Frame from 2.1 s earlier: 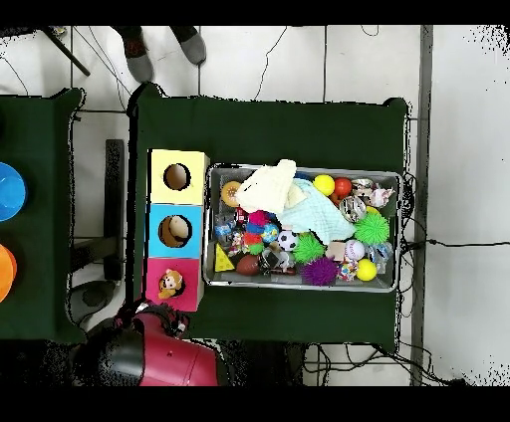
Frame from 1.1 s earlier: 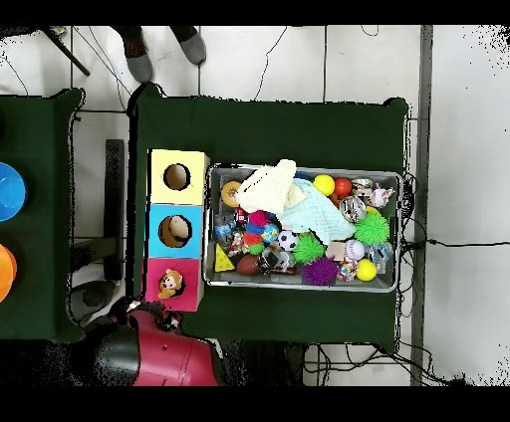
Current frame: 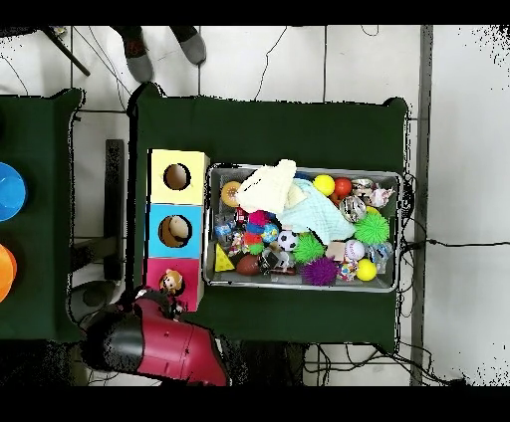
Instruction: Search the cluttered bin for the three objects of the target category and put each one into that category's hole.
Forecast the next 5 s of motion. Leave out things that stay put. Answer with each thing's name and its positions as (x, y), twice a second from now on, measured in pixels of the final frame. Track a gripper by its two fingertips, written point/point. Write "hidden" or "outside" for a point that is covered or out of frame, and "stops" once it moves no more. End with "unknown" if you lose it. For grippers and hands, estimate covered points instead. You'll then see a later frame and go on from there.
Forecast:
gripper: (174, 291)/(174, 291) (184, 281)/(184, 281) (190, 279)/(190, 279) (190, 278)/(190, 278) (190, 278)/(190, 278) (190, 278)/(190, 278) (189, 278)/(189, 278) (188, 278)/(188, 278) (187, 278)/(187, 278) (187, 278)/(187, 278) (183, 279)/(183, 279)

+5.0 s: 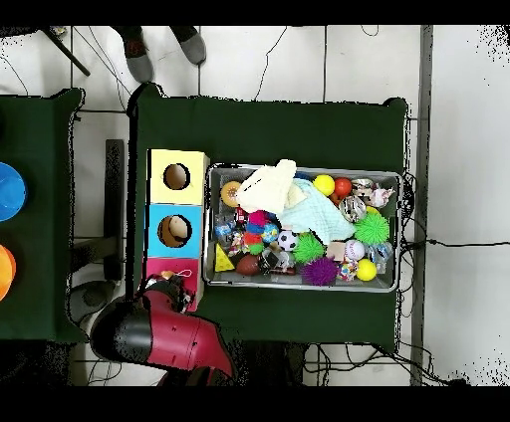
gripper: (183, 279)/(183, 279) (181, 278)/(181, 278) (181, 277)/(181, 277) (180, 278)/(180, 278) (179, 278)/(179, 278) (177, 279)/(177, 279) (180, 281)/(180, 281) (181, 282)/(181, 282) (177, 282)/(177, 282) (171, 285)/(171, 285) (167, 288)/(167, 288)

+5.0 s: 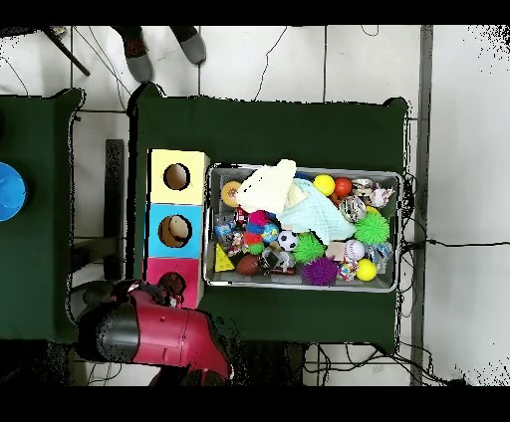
gripper: (167, 288)/(167, 288) (176, 272)/(176, 272) (194, 247)/(194, 247) (213, 223)/(213, 223) (228, 208)/(228, 208) (236, 197)/(239, 199) (236, 186)/(254, 194) (243, 175)/(261, 183) (255, 169)/(272, 177) (267, 165)/(284, 173) (280, 164)/(297, 173)

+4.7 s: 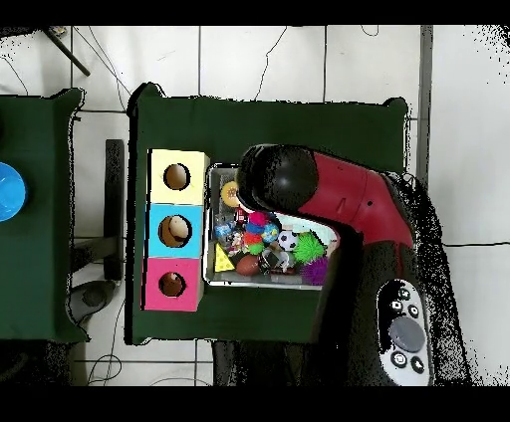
gripper: (268, 164)/(285, 173) (283, 164)/(299, 173) (296, 170)/(313, 178) (301, 176)/(317, 183) (301, 176)/(317, 183) (301, 174)/(316, 181) (303, 174)/(319, 181) (302, 174)/(316, 181) (307, 174)/(322, 180) (319, 176)/(333, 182) (328, 181)/(343, 187)

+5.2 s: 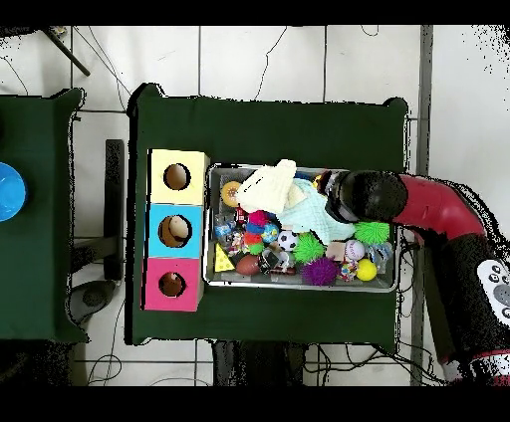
gripper: (327, 184)/(342, 189) (317, 188)/(331, 192) (316, 189)/(330, 193) (317, 187)/(332, 191) (321, 189)/(335, 193) (317, 191)/(331, 195) (318, 191)/(332, 195) (316, 191)/(330, 195) (317, 191)/(329, 195) (313, 197)/(313, 197) (299, 199)/(299, 199)

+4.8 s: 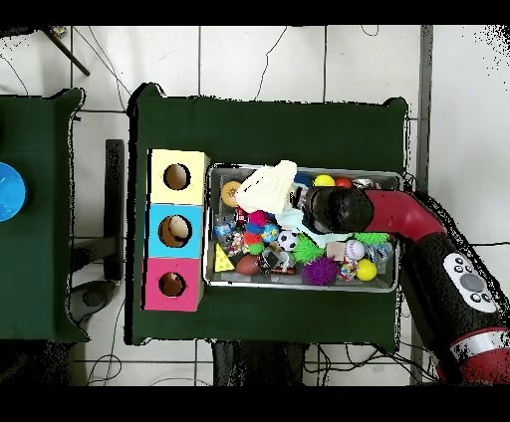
light blue cloth: (308, 217) (303, 219) (298, 221) (294, 220) (293, 220) (294, 220) (297, 220) stops
gripper: (303, 199)/(303, 199) (297, 201)/(297, 201) (289, 214)/(289, 214) (273, 221)/(273, 221) (264, 225)/(264, 225) (269, 229)/(269, 229) (278, 231)/(278, 231) (285, 230)/(285, 230) (287, 228)/(287, 228) (290, 226)/(290, 226) (295, 225)/(295, 225)

